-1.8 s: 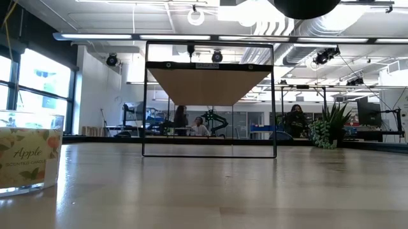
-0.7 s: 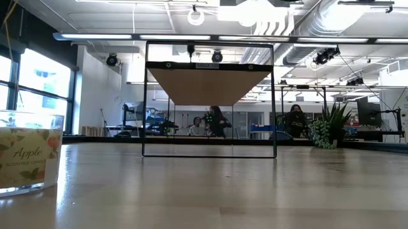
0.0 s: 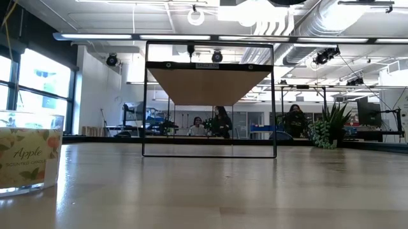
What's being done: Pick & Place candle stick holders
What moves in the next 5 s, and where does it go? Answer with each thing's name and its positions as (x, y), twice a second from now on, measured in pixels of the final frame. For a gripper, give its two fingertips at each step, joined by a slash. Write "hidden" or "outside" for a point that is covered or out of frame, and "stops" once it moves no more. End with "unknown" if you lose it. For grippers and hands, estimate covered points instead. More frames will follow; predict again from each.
black candlestick holder: (288, 2) (285, 4) hidden hidden hidden hidden hidden hidden hidden (201, 1) hidden

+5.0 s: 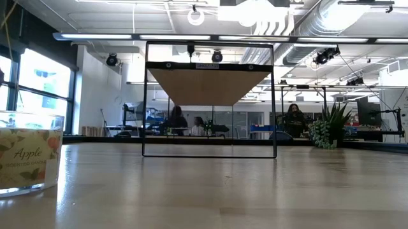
black candlestick holder: hidden hidden hidden hidden hidden hidden (157, 6) (166, 16) (177, 26) (182, 34) (182, 39)
robot's left gripper: outside outside outside outside outside outside outside (170, 1)/(170, 0) (184, 20)/(184, 19) (193, 34)/(193, 34) (192, 38)/(192, 37)

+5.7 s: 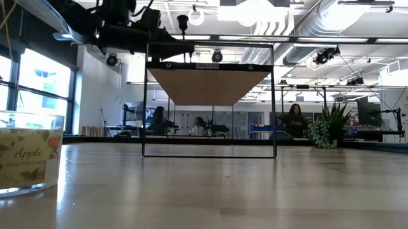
robot's left gripper: (190, 48)/(191, 48) (191, 53)/(191, 52) (196, 58)/(197, 58) (196, 61)/(196, 59) (196, 60)/(196, 58) (197, 57)/(197, 55) (196, 62)/(197, 53) (197, 58)/(197, 45) (188, 57)/(187, 44) (164, 48)/(163, 32) (152, 6)/outside

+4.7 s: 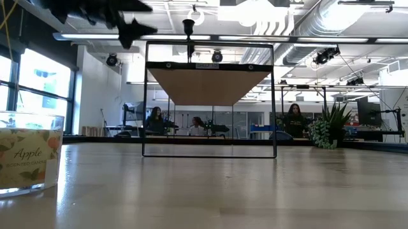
robot's left gripper: (158, 29)/(153, 9) outside outside outside outside outside outside outside outside/(43, 11) outside/(7, 72) (4, 104)/(48, 111)

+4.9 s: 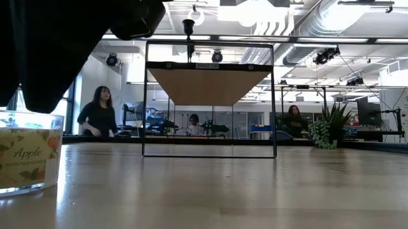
robot's left gripper: outside/(42, 110) (13, 104)/(52, 112) (4, 102)/(40, 109) (8, 103)/(44, 109) outside/(26, 147) (12, 113)/(42, 120) (2, 101)/(28, 110) outside/(3, 100) outside/(19, 109) outside outside/(2, 102)

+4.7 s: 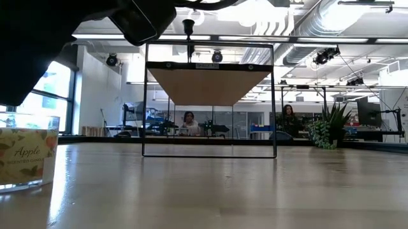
apple scented candle in glass jar: (26, 151) (26, 151) (26, 151) (33, 152) (40, 154) stops
robot's left gripper: outside/(1, 101) outside/(13, 105) (16, 107)/(38, 107) (44, 111)/(84, 93) (5, 102)/(70, 84) outside/(49, 83) outside/(30, 84) outside/(4, 65) outside/(9, 69) outside/(22, 75) outside/(31, 76)

